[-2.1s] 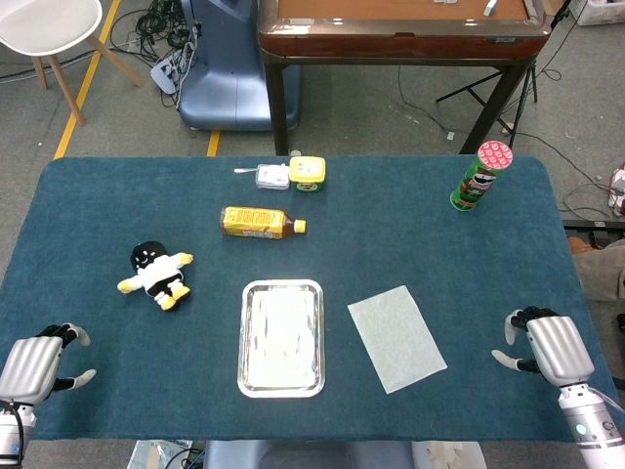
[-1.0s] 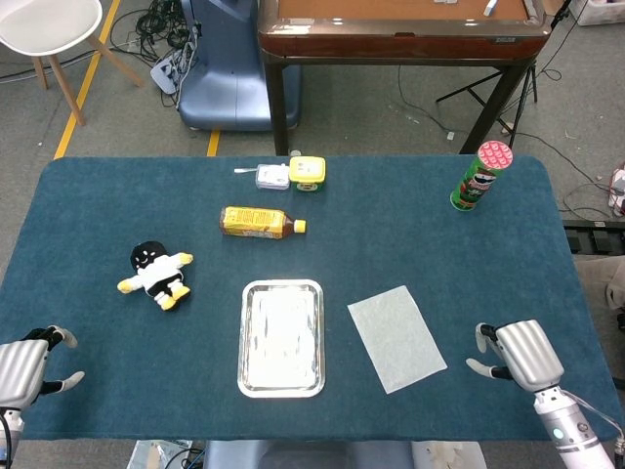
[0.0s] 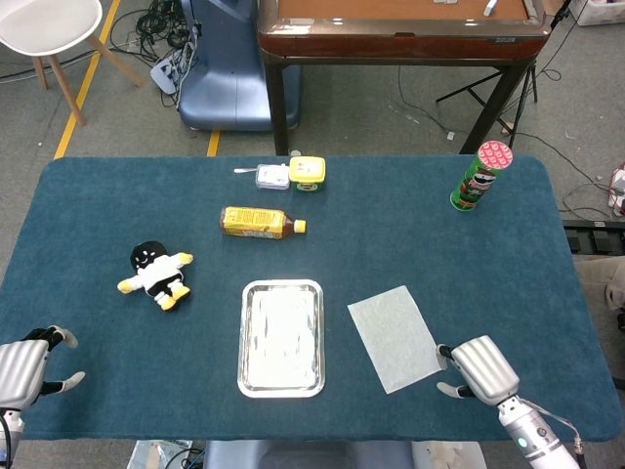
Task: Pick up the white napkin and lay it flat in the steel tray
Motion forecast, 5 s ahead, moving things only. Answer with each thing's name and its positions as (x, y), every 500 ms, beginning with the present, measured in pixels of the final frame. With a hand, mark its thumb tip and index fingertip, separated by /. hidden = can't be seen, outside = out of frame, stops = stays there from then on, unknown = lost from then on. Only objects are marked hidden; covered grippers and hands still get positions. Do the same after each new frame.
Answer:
white napkin: (396, 338) (396, 338) (396, 338) (396, 338) (396, 338) (396, 338) (396, 336) (395, 331) (396, 327) (397, 320) (398, 316)
right robot hand: (437, 384)/(443, 368) (426, 391)/(431, 374) (417, 392)/(419, 374) (409, 393)/(403, 367) (403, 393)/(396, 368) (399, 392)/(392, 367) (394, 388)/(388, 363) (392, 383)/(387, 357) (391, 377)/(387, 356) (390, 368)/(388, 356) (390, 361)/(390, 357)

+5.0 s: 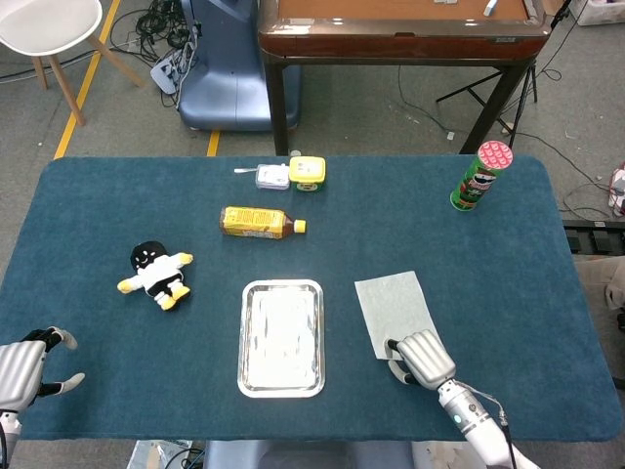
white napkin: (398, 316) (397, 313) (395, 306) (393, 297) (382, 290) (359, 286) (326, 300) (311, 302) (296, 308) (286, 319) (280, 325)
right robot hand: (390, 361)/(390, 357) (391, 350)/(392, 346) (395, 330)/(396, 327) (395, 307)/(396, 303) (381, 293)/(382, 289) (352, 284)/(353, 280) (318, 294)/(318, 290) (297, 301)/(298, 297) (279, 311)/(279, 306) (268, 324)/(268, 320) (264, 331)/(264, 327)

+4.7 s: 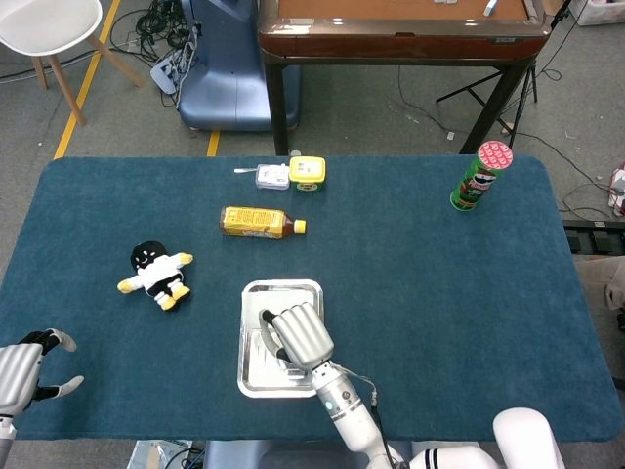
right robot hand: (264, 331)/(264, 327) (264, 331)/(264, 327) (263, 336)/(264, 328) (267, 348)/(266, 324) (281, 348)/(272, 318) (300, 340)/(280, 312) (307, 327)/(288, 304) (308, 320)/(291, 297) (305, 320)/(288, 297) stops

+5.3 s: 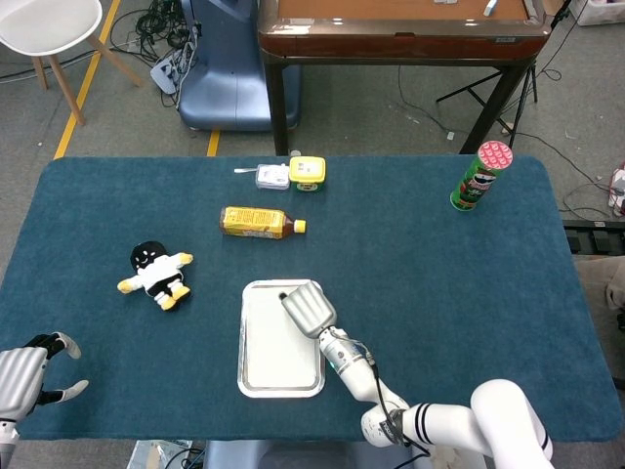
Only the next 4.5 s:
left robot hand: (88, 381)/(79, 358) (88, 381)/(78, 359) (87, 380)/(76, 359) (87, 380)/(76, 359) (86, 380)/(76, 359) (88, 382)/(78, 360) (91, 382)/(81, 360) (96, 383)/(88, 360) (101, 383)/(94, 356) (104, 384)/(99, 355)
right robot hand: (298, 320)/(282, 299) (302, 320)/(286, 297) (306, 320)/(291, 298) (306, 323)/(291, 300) (306, 326)/(291, 302) (309, 320)/(294, 295) (330, 307)/(313, 278) (378, 313)/(368, 285) (440, 334)/(437, 303) (474, 351)/(478, 320)

